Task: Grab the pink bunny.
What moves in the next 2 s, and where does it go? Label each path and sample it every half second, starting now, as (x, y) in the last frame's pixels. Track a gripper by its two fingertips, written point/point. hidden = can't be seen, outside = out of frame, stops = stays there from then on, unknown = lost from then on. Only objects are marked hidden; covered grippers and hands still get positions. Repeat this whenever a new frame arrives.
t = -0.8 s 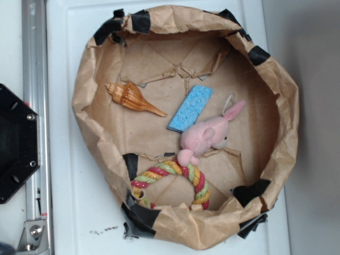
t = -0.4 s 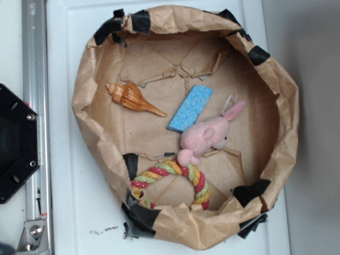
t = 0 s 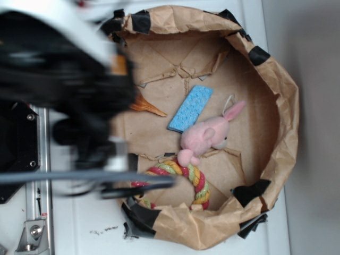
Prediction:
pink plush bunny: (207, 134) (203, 134) (179, 134) (160, 138) (176, 136)
multicolored rope ring: (171, 188) (168, 187) (154, 183) (137, 180) (140, 180)
blue sponge: (190, 108) (187, 109) (169, 113) hidden hidden
black robot gripper: (121, 74)/(110, 120) (217, 103)/(207, 142) (191, 111)/(185, 145) (169, 120)/(165, 150) (185, 117)/(183, 149)

